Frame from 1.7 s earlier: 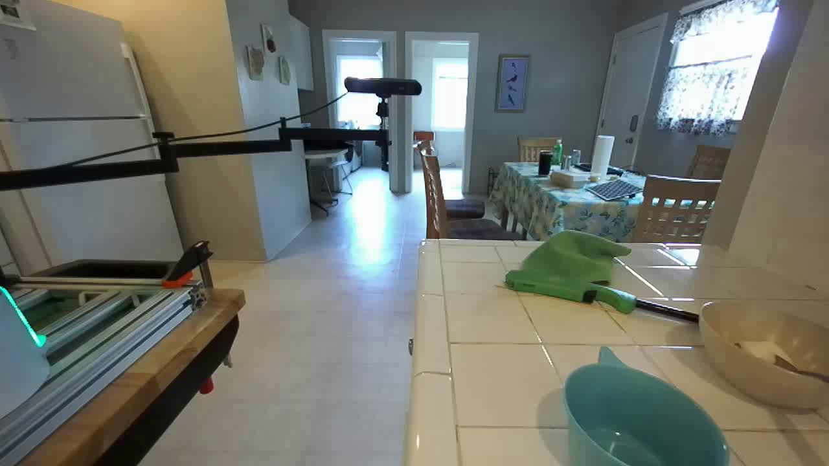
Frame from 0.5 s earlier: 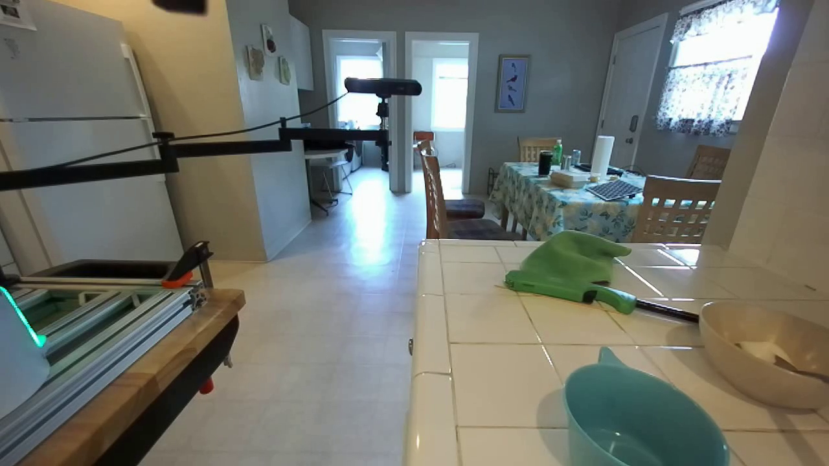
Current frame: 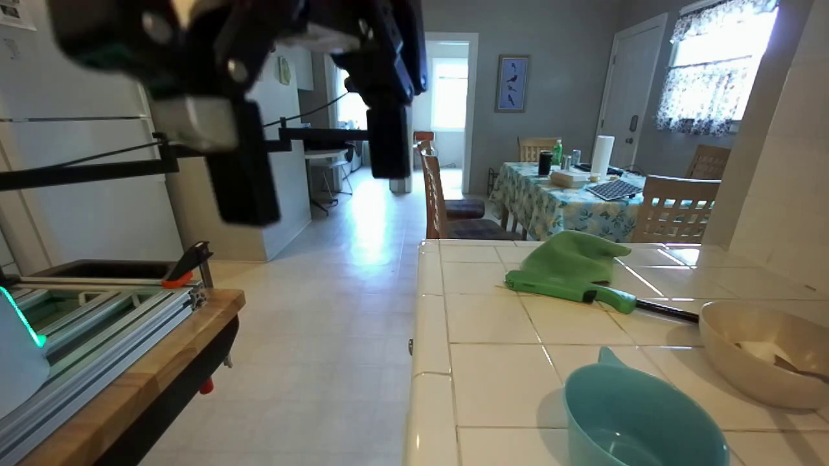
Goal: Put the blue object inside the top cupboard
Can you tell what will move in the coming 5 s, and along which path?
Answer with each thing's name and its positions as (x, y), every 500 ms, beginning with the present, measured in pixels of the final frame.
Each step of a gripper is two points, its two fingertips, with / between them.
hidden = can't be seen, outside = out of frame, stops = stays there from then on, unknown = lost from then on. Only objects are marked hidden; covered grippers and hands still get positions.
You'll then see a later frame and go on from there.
blue measuring cup: (645, 430) (645, 430) (645, 430) (645, 430) (645, 430) (645, 430) (645, 430) (644, 431) (642, 434) (639, 437) (648, 413)
gripper: (258, 226)/(388, 183) (250, 343)/(400, 257) (279, 353)/(409, 285) (331, 360)/(456, 306) (342, 413)/(476, 363) (411, 430)/(533, 385) (446, 446)/(562, 404) (474, 444)/(584, 401) (496, 455)/(586, 418) (551, 465)/(578, 453) (581, 438)/(587, 435)

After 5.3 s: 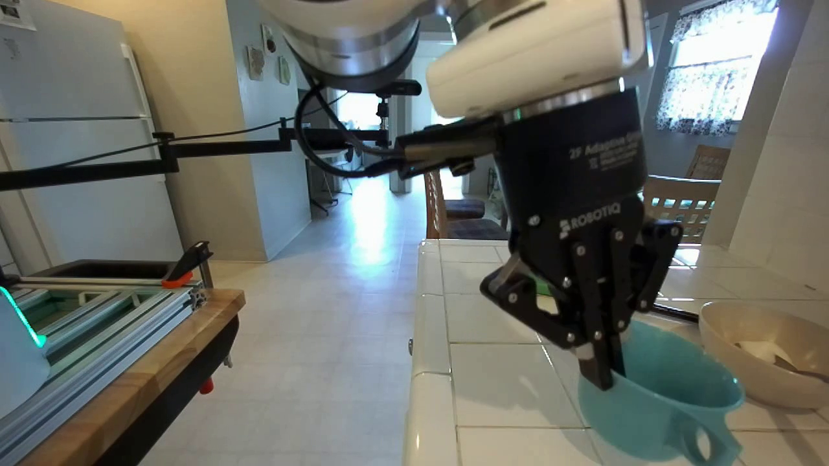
blue measuring cup: (657, 388) (623, 204) (552, 104) (521, 41) (528, 3) hidden hidden hidden hidden hidden hidden
gripper: (600, 381)/(605, 378) (580, 194)/(584, 191) (509, 89)/(513, 87) (493, 20)/(496, 18) outside outside outside outside outside outside outside

